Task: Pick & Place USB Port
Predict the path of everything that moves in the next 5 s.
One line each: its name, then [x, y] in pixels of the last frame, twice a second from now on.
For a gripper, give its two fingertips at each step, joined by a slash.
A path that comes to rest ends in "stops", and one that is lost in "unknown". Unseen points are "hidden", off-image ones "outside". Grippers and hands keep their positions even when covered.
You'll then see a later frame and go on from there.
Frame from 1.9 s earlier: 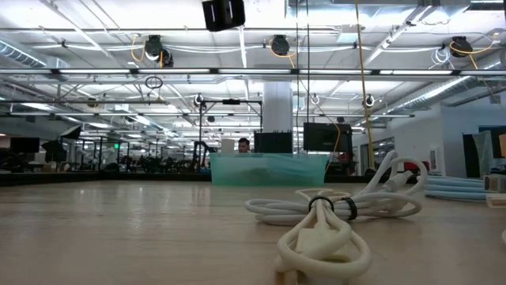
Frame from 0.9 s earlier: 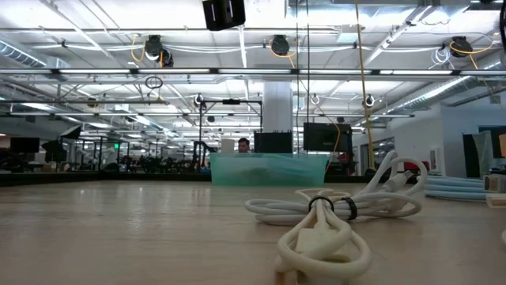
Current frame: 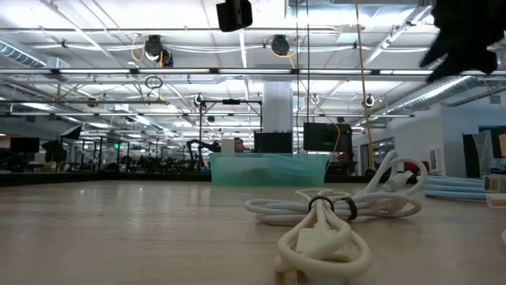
light blue coiled cable: [465, 188] [465, 188] [464, 187] [447, 163] hidden hidden hidden hidden hidden hidden hidden
robot's right gripper: [414, 54]/[421, 68] [457, 137]/[455, 142] [478, 181]/[473, 178] [457, 167]/[458, 167] [353, 72]/[354, 75] [358, 23]/[357, 27] outside outside outside outside outside

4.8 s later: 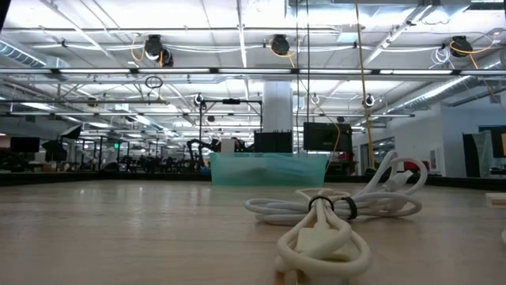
light blue coiled cable: hidden hidden hidden hidden hidden hidden hidden hidden hidden [252, 76] [256, 97]
robot's left gripper: outside outside outside outside outside outside outside outside outside [246, 48]/[247, 48] [250, 79]/[251, 77]

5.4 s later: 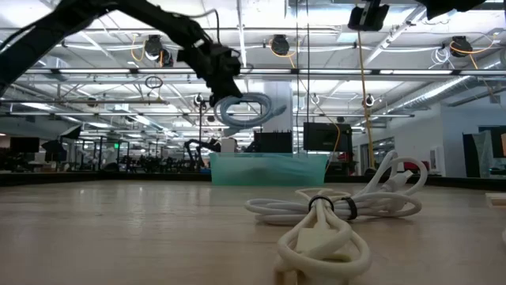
light blue coiled cable: [247, 111] [251, 139] [246, 147] [246, 154] [246, 160] stops
robot's left gripper: [243, 95]/[243, 94] [246, 126]/[246, 125] [241, 133]/[241, 132] [242, 157]/[242, 157] [236, 161]/[237, 161] [243, 152]/[244, 151] [252, 105]/[252, 101] [265, 23]/[264, 14] outside outside [342, 7]/outside

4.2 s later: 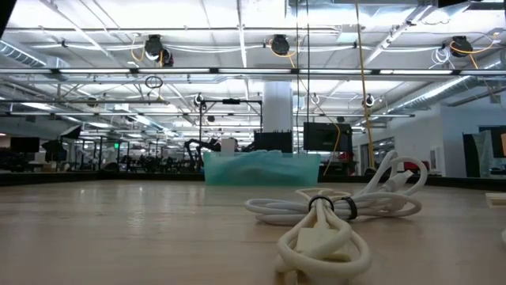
cream bundled cable: [323, 237] [323, 237] [323, 237] [323, 237] [328, 239] [350, 246] [344, 246] [333, 244] [314, 240] [295, 237] [279, 235]
robot's left gripper: outside outside [314, 36]/[344, 8] [287, 159]/[312, 151] [301, 160]/[323, 153] [318, 220]/[348, 213] [288, 241]/[300, 240] [263, 247]/[265, 247] [335, 131]/[350, 122] [277, 157]/[319, 139] [265, 215]/[307, 206]

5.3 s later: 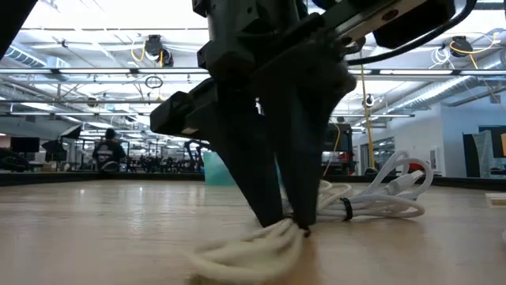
cream bundled cable: [270, 235] [304, 107] [330, 5] hidden hidden hidden hidden hidden hidden hidden hidden
white bundled cable: [345, 195] [363, 195] [377, 195] stops
robot's left gripper: [266, 237]/[296, 234] [315, 149]/[316, 149] outside outside outside outside outside outside outside outside outside

